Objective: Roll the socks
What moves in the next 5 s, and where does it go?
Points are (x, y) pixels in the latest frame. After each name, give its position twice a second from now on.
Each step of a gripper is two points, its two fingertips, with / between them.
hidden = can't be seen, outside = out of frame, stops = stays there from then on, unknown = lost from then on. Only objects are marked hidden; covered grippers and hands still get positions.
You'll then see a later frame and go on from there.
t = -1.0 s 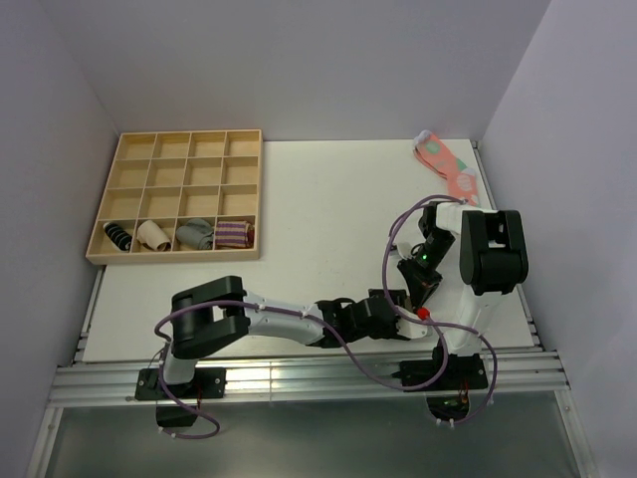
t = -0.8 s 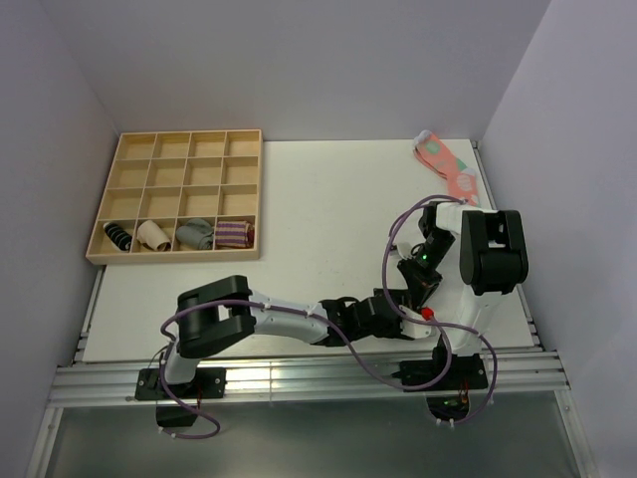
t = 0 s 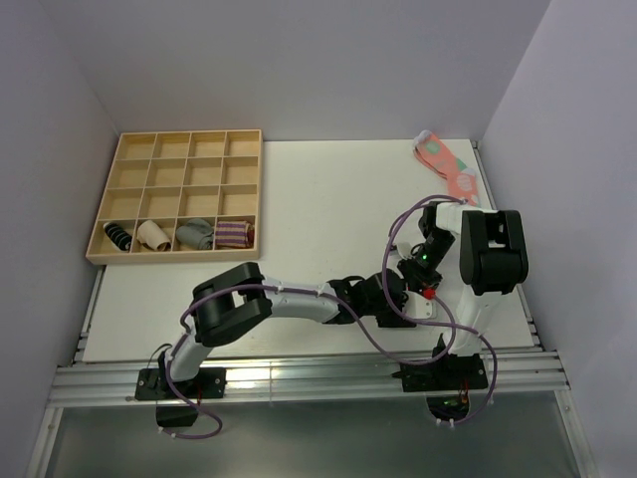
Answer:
brown rolled sock: hidden hidden (407, 309) (407, 309) (392, 307) (327, 226) (264, 184) (246, 189) (232, 193) (237, 201) (238, 202)
robot's left gripper: (402, 294)/(404, 316) (398, 300)/(399, 321) (399, 306)/(400, 315) (399, 307)/(401, 315) (383, 307)/(387, 314) (321, 218)/(329, 221) (256, 187)/(263, 184) (241, 192)/(246, 187) (221, 192)/(229, 188) (233, 206)/(240, 204) (228, 205)/(236, 203)
robot's right gripper: (415, 309)/(416, 308) (415, 309)/(415, 309) (415, 309)/(416, 309) (411, 299)/(419, 296) (408, 248)/(417, 245) (408, 244)/(418, 240) (408, 251)/(417, 248) (409, 257)/(418, 255) (410, 258)/(418, 255) (410, 265)/(418, 262) (410, 265)/(418, 262)

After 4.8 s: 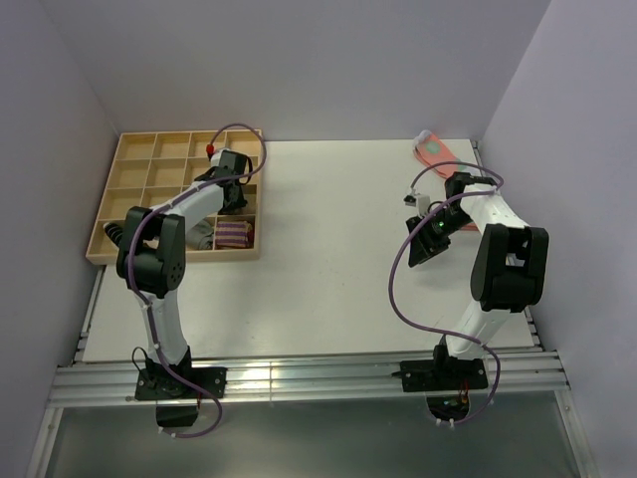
robot's left gripper: (226, 206)/(234, 204) (239, 208)/(246, 206) (241, 208)/(248, 206) (241, 208)/(248, 206) (238, 210)/(251, 205) (232, 210)/(253, 203) (229, 212)/(251, 205) (226, 200)/(249, 194) (224, 181)/(249, 175) (266, 190)/(293, 187) (286, 223)/(312, 225)
robot's right gripper: (410, 265)/(418, 262) (410, 265)/(418, 262) (410, 268)/(418, 265) (411, 268)/(418, 265) (411, 268)/(419, 265) (411, 268)/(419, 265) (412, 267)/(419, 264) (412, 267)/(419, 264) (412, 260)/(420, 257) (396, 222)/(419, 208) (387, 207)/(413, 190)

